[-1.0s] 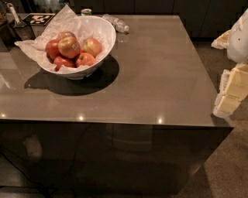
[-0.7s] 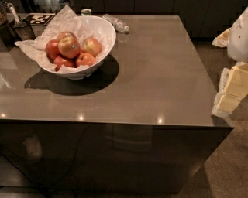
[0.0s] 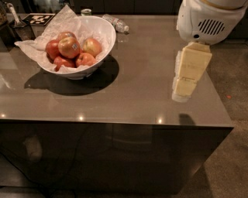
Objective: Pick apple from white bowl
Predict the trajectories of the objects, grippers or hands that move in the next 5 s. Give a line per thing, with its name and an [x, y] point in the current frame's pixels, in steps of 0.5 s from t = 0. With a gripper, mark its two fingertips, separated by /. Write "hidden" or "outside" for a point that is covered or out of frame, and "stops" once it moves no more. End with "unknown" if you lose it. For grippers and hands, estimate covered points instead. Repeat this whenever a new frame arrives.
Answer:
robot gripper with yellow fingers: [179, 100]/[178, 28] [170, 91]/[171, 21] [143, 64]/[148, 0] [124, 53]/[131, 0] [108, 49]/[115, 0] [89, 45]/[97, 0] [76, 40]/[83, 0] [66, 39]/[75, 0] [59, 41]/[69, 0] [56, 43]/[67, 1] [57, 49]/[68, 6]

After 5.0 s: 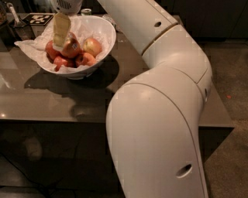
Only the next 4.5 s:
robot gripper with yellow fingers: [57, 49]/[68, 6] [58, 55]/[69, 13] [59, 60]/[69, 19] [59, 61]/[69, 22] [60, 63]/[71, 25] [62, 64]/[73, 27] [64, 63]/[72, 32] [66, 59]/[72, 37] [66, 58]/[71, 38] [65, 57]/[71, 38]

